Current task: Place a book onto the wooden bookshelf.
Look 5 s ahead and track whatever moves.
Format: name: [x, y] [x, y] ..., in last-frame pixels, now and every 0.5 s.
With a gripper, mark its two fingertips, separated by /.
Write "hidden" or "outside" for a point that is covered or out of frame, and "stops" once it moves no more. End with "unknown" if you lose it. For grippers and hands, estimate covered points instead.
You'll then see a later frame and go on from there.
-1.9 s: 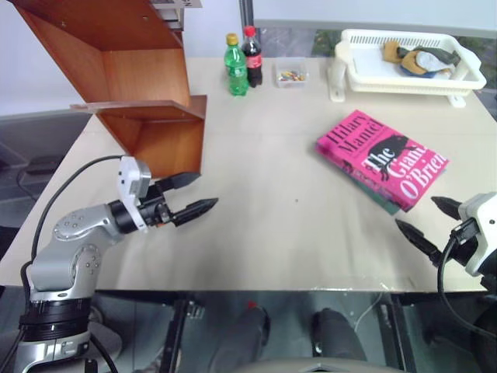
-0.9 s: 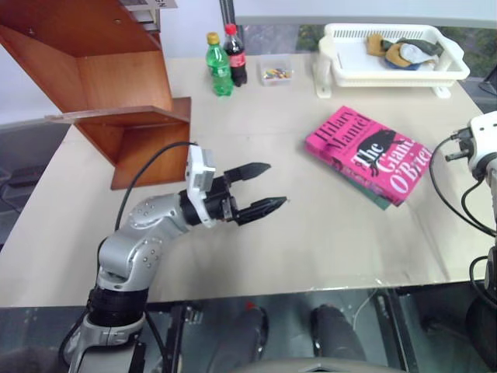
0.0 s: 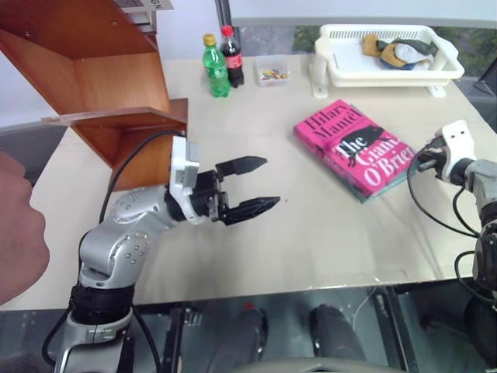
pink book: [356, 148] [348, 147] [344, 146] [347, 147] [350, 148] [350, 148] [351, 148] [349, 132] [336, 109] [352, 81] [284, 79]
left gripper: [267, 160]/[280, 198] [266, 159]/[279, 195] [258, 154]/[276, 176] [283, 152]/[294, 161] [308, 158]/[312, 162] [318, 163]/[320, 168] [328, 169]/[327, 175] [322, 168]/[320, 171] [300, 158]/[297, 156] [282, 128]/[279, 121] [212, 87]/[211, 71]
right gripper: [414, 166]/[419, 157] [405, 170]/[407, 166] [398, 178]/[400, 175] [386, 187]/[401, 172] [372, 200]/[397, 179] [374, 213]/[405, 187] [376, 226]/[414, 195] [373, 229]/[413, 197] [365, 226]/[403, 193] [352, 219]/[387, 185] [342, 210]/[370, 175]

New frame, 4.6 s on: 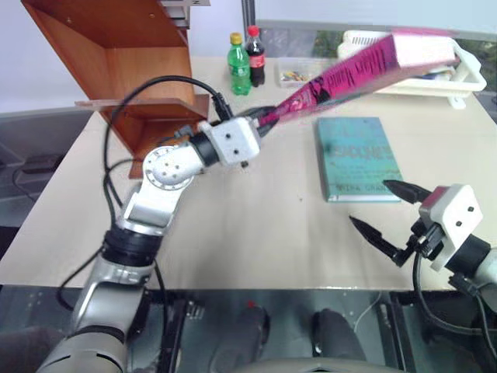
pink book: [363, 74] [264, 81] [144, 93] [125, 95] [118, 95] [113, 101] [106, 101] [109, 98] [123, 92] [116, 93] [109, 95]
teal book: [360, 159] [352, 157] [348, 156] [343, 155] [337, 155] [334, 154] [337, 153] [338, 154] [352, 156] [348, 156] [344, 155]
left gripper: [280, 116]/[276, 107] [195, 80]/[194, 61] [87, 99]/[84, 84] [72, 105]/[68, 88] [79, 107]/[74, 89] [71, 115]/[64, 95] [73, 138]/[44, 90] [155, 141]/[143, 110] [238, 127]/[228, 130] [243, 98]/[207, 93] [236, 114]/[212, 110]
right gripper: [349, 216]/[383, 182] [340, 208]/[367, 173] [325, 193]/[346, 155] [328, 149]/[357, 103] [327, 140]/[356, 87] [326, 144]/[354, 89] [327, 144]/[352, 94] [325, 142]/[349, 93] [330, 140]/[358, 91] [331, 135]/[362, 86] [334, 151]/[365, 108]

